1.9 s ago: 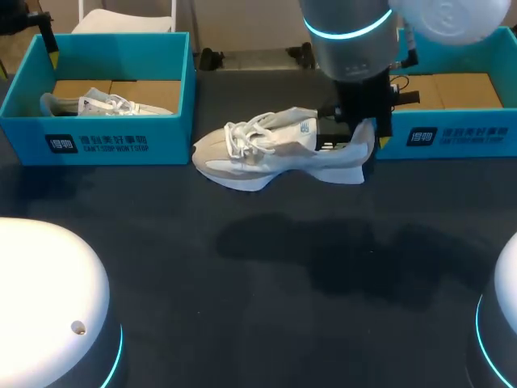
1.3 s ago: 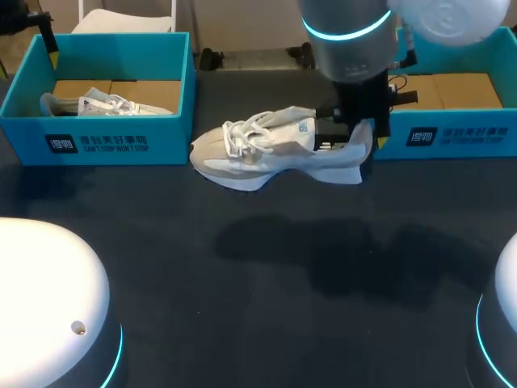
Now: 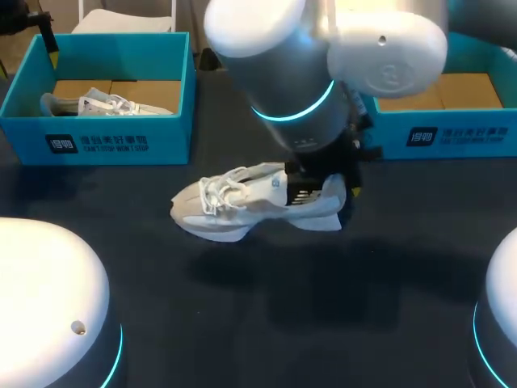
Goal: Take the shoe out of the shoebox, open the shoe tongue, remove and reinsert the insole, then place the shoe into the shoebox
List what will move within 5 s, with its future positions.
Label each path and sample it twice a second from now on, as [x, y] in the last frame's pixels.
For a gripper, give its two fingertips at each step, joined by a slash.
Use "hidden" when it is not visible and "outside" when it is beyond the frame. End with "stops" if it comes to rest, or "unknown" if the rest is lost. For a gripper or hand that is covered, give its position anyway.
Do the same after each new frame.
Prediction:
white and beige sneaker: [258, 203] [271, 232] [280, 245] [285, 245] stops
black and blue insole: [264, 205] [277, 233] [286, 247] [291, 246] stops
robot's right gripper: [343, 194]/[352, 193] [351, 226]/[360, 225] [356, 241]/[364, 240] [357, 247]/[371, 246] [334, 234]/[378, 225] [339, 217]/[376, 191] [349, 222]/[370, 188] [357, 224]/[368, 187] [386, 242]/[387, 203] [395, 254]/[392, 214] [402, 253]/[396, 214]

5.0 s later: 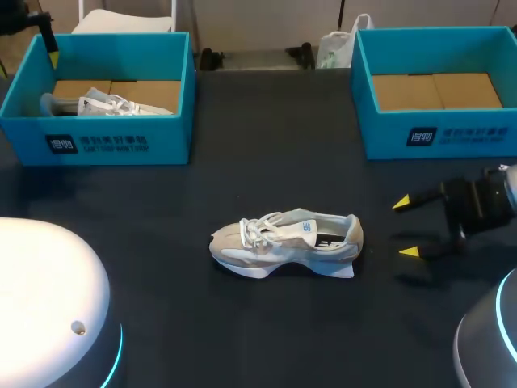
robot's left gripper: [51, 66]/[7, 76] [51, 66]/[8, 76] [51, 66]/[8, 76] [51, 66]/[7, 76] [51, 66]/[8, 76] [51, 66]/[7, 76] [51, 66]/[7, 76] [51, 66]/[7, 76] [51, 66]/[7, 76] [54, 63]/[11, 76] [60, 51]/[28, 73]
robot's right gripper: [401, 253]/[396, 214] [393, 251]/[391, 212] [370, 255]/[372, 219] [350, 262]/[354, 227] [337, 269]/[341, 234] [330, 268]/[332, 233] [331, 263]/[331, 231] [338, 258]/[336, 227] [333, 260]/[333, 228] stops

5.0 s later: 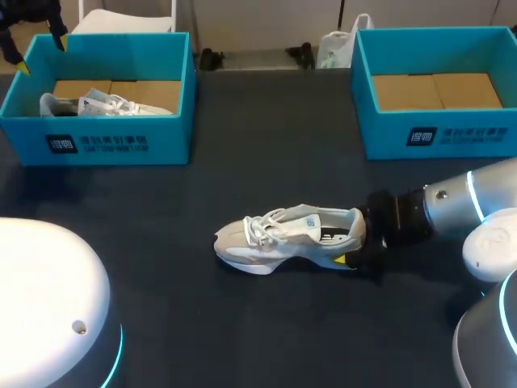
robot's left gripper: [60, 51]/[28, 73] [57, 51]/[43, 77] [74, 71]/[83, 96] [99, 102]/[130, 119] [133, 156]/[179, 156] [173, 210]/[222, 199] [192, 230]/[241, 225] [200, 226]/[248, 222] [194, 219]/[242, 217] [207, 207]/[254, 207] [245, 209]/[291, 210]

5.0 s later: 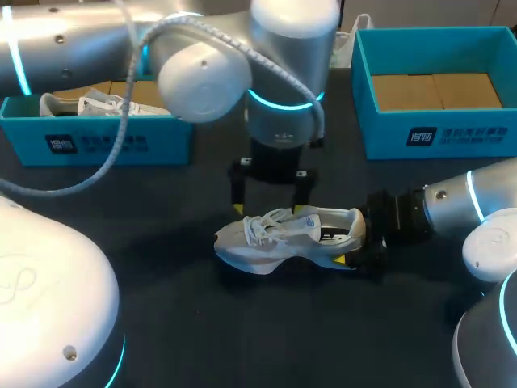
robot's left gripper: [245, 209]/[291, 210] [276, 217]/[321, 218] [285, 220]/[326, 223] [279, 224]/[318, 230] [269, 226]/[307, 233] [268, 223]/[294, 227] [269, 222]/[271, 222] [243, 222]/[245, 222] [217, 228]/[234, 229] [206, 233]/[225, 232] [197, 230]/[238, 230]

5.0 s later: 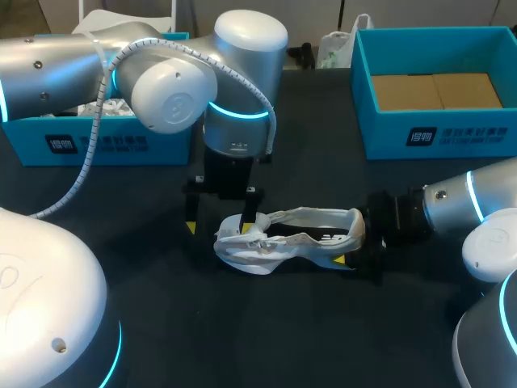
robot's left gripper: [197, 230]/[238, 230] [209, 214]/[254, 223] [211, 187]/[248, 210] [247, 169]/[265, 199] [286, 180]/[286, 182] [282, 185]/[281, 186] [305, 200]/[304, 201] [319, 210]/[319, 210] [316, 217]/[316, 218] [319, 234]/[319, 234] [322, 244]/[321, 245]

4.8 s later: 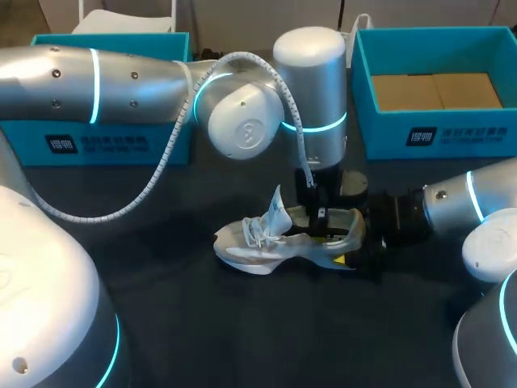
black and blue insole: [294, 240] [294, 240] [294, 240] [294, 240] [295, 238] [296, 230] [295, 223] [299, 219] [313, 213] [323, 212] [325, 212]
robot's left gripper: [320, 241]/[320, 242] [319, 244]/[319, 247] [315, 239]/[313, 252] [315, 245]/[313, 251] [313, 241]/[313, 242] [309, 226]/[308, 227] [299, 217]/[299, 218] [305, 211]/[305, 212] [324, 205]/[324, 206] [337, 202]/[337, 205] [341, 198]/[341, 213]

